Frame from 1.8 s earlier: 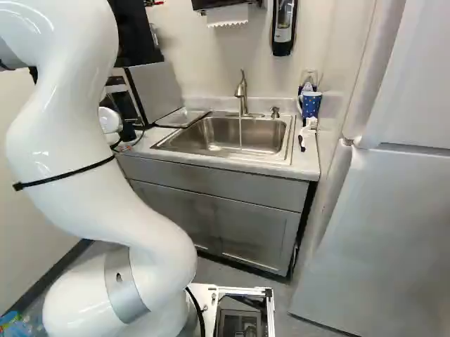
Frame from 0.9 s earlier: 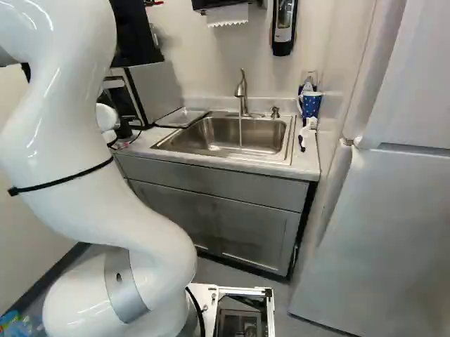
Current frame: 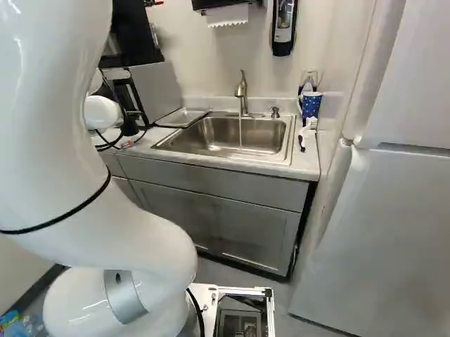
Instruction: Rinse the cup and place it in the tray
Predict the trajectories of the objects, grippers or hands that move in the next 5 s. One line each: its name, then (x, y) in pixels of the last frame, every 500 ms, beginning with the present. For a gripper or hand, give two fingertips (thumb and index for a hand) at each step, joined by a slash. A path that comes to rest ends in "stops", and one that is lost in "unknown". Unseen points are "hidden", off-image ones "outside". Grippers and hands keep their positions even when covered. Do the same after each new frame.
dark blue cup: (127, 119) (139, 117) (152, 114) (163, 111) (175, 110) (187, 110) (199, 114) (210, 116) (220, 117) (229, 118) (236, 119)
black robot gripper: (117, 115)/(135, 115) (129, 113)/(147, 113) (143, 111)/(160, 111) (154, 109)/(172, 109) (166, 108)/(184, 108) (178, 108)/(196, 108) (190, 112)/(208, 112) (201, 115)/(219, 115) (211, 116)/(229, 116) (220, 117)/(238, 117) (228, 119)/(245, 119)

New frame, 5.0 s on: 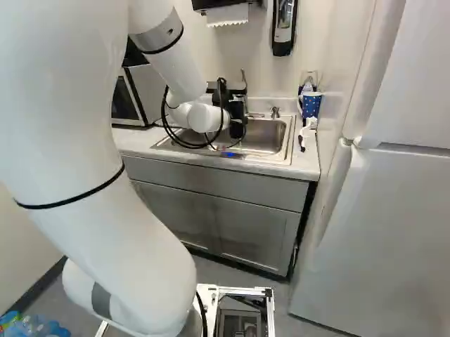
gray game controller: hidden hidden hidden hidden hidden hidden hidden (418, 302) (425, 311) (435, 321) hidden
hand on the left: outside outside outside outside outside outside outside (418, 304)/(374, 324) (419, 319)/(393, 334) (430, 331)/(414, 336) outside
hand on the right: outside outside outside outside outside outside outside (407, 244)/(387, 278) (414, 263)/(395, 290) (425, 276)/(410, 301) (445, 296)/(435, 314)

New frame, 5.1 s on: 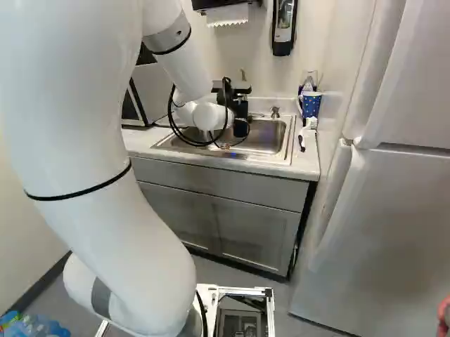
dark blue cup: (240, 119) (240, 119) (240, 119) (240, 119) (240, 119) (240, 119) (239, 119) (233, 118) (223, 118) (212, 113) (203, 106)
gray game controller: hidden hidden (443, 333) hidden (447, 328) (448, 327) hidden hidden hidden hidden (443, 323)
black robot gripper: (231, 118)/(249, 118) (231, 118)/(249, 118) (231, 118)/(249, 118) (231, 118)/(249, 118) (231, 118)/(249, 118) (231, 118)/(249, 118) (231, 118)/(248, 118) (225, 118)/(242, 118) (214, 116)/(232, 116) (204, 112)/(221, 112) (195, 105)/(213, 105)
hand on the left: outside outside (447, 336)/(429, 326) outside (449, 335)/(432, 325) (449, 335)/(425, 321) (449, 332)/(428, 319) (449, 327)/(431, 316) (449, 320)/(435, 312) (442, 301)/(432, 309) (437, 287)/(429, 308)

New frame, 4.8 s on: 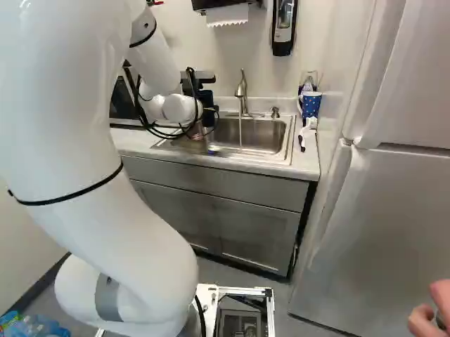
dark blue cup: (206, 109) (199, 102) (196, 99) (193, 97) (192, 96) (192, 96) (193, 95) (193, 95) (195, 95) stops
gray game controller: (443, 322) (443, 325) (444, 325) (444, 322) (444, 313) (441, 305) (442, 305) (445, 307) stops
black robot gripper: (198, 107)/(215, 107) (191, 100)/(209, 100) (187, 96)/(204, 98) (185, 95)/(202, 98) (184, 93)/(200, 99) (186, 90)/(199, 101) (188, 88)/(198, 103) (191, 87)/(196, 103) (193, 87)/(195, 105) (195, 88)/(193, 105) (197, 89)/(191, 106)
hand on the left: (435, 285)/(427, 308) (441, 290)/(433, 309) (445, 291)/(435, 307) (446, 288)/(436, 304) (446, 283)/(436, 298) (445, 276)/(432, 294) (446, 275)/(432, 293) (449, 282)/(432, 298) (449, 291)/(435, 298) (449, 295)/(431, 296) (449, 298)/(427, 293)

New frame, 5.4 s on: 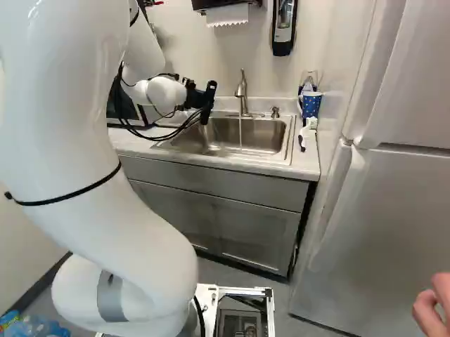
black robot gripper: (197, 89)/(191, 106) (197, 89)/(191, 106) (197, 89)/(191, 106) (195, 88)/(193, 105) (192, 87)/(195, 104) (189, 87)/(197, 103) (187, 89)/(198, 102) (185, 91)/(200, 100) (184, 93)/(200, 97) (182, 94)/(200, 95) (182, 95)/(199, 93)

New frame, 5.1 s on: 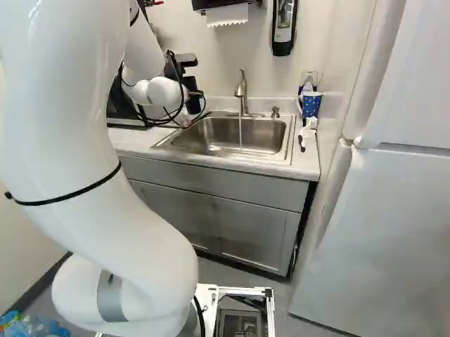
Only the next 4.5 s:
dark blue cup: (190, 95) (189, 94) (184, 93) (179, 98) (179, 104) stops
black robot gripper: (181, 95)/(199, 93) (181, 94)/(198, 91) (175, 93)/(193, 91) (170, 98)/(188, 96) (170, 104)/(188, 102) (170, 104)/(188, 102) (170, 105)/(188, 103) (170, 106)/(188, 104) (167, 107)/(192, 104) (165, 104)/(195, 101)

